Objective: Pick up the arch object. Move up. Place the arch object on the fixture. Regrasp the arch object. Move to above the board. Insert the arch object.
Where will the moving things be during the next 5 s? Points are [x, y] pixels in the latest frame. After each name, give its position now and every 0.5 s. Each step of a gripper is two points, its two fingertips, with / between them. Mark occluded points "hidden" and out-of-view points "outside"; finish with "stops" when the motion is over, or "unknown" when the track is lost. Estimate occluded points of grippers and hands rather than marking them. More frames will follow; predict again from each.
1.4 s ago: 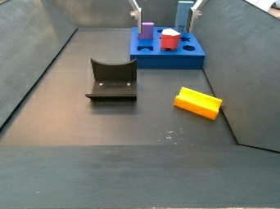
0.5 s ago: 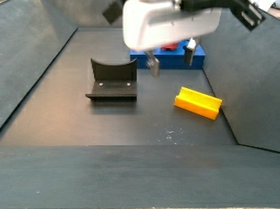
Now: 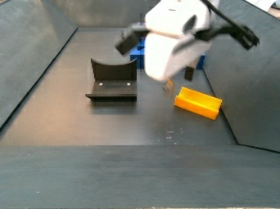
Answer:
yellow arch block: [198, 103] [199, 105] [200, 107] [201, 106] [203, 100] [205, 94] [210, 75] [214, 55] [202, 36] [182, 24] [161, 20]
gripper: [169, 97]/[187, 82] [173, 111]/[188, 94] [177, 106]/[183, 99] [176, 105]/[182, 97] [177, 104]/[183, 97] [178, 89]/[185, 81] [181, 72]/[188, 64] [187, 48]/[194, 42] [168, 25]/[182, 22] [152, 8]/[171, 8] [139, 2]/[160, 2]

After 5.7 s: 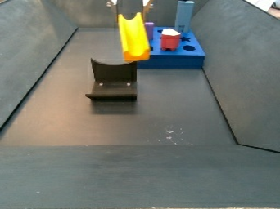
yellow arch block: [133, 38] [121, 38] [116, 42] [117, 64] [116, 73] stops
gripper: [121, 20]/[138, 20] [110, 18]/[126, 19] [104, 20]/[121, 21] [106, 48]/[121, 48] [105, 56]/[120, 56] [96, 56]/[128, 55] [91, 35]/[126, 35] [88, 12]/[126, 12] [92, 5]/[128, 3] [91, 8]/[128, 4] [91, 10]/[128, 5]

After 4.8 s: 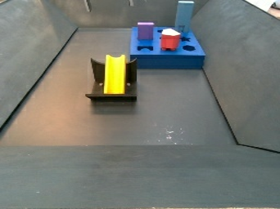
yellow arch block: [115, 75] [115, 75] [115, 75] [115, 75] [115, 75] [115, 75] [115, 75] [116, 71] [125, 53] [134, 27] [144, 5]
gripper: [92, 9]/[128, 5] [91, 10]/[129, 6] [91, 8]/[130, 5] [91, 6]/[131, 4] [93, 17]/[132, 14] [98, 45]/[133, 41] [100, 64]/[132, 61] [108, 70]/[122, 69] [118, 49]/[132, 48] [126, 22]/[142, 21] outside

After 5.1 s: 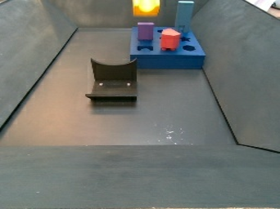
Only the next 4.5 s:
yellow arch block: [146, 1] hidden hidden hidden hidden hidden [153, 2] [150, 18] [148, 27] [146, 31]
gripper: outside outside outside outside outside outside outside [141, 16]/[154, 15] [142, 25]/[154, 24] [139, 31]/[151, 31]

